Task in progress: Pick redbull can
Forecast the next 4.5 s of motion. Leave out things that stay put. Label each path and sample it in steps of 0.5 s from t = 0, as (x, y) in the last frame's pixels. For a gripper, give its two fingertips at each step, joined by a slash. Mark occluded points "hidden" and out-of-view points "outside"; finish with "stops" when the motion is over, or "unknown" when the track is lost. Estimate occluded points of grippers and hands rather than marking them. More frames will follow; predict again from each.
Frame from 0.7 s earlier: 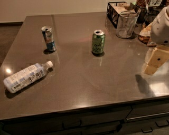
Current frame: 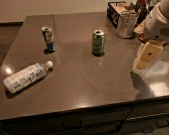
blue and silver Red Bull can: (49, 39) (49, 39) (49, 39) (49, 39) (49, 39) (49, 39) (49, 39) (47, 40) (46, 38) (47, 34)
robot gripper: (137, 71)/(139, 55) (114, 63)/(120, 46) (92, 54)/(102, 37) (70, 47)/(83, 30) (53, 44)/(67, 28) (41, 44)/(56, 28) (34, 45)/(49, 30) (38, 41)/(48, 33) (39, 37)/(47, 31) (40, 31)/(48, 25)

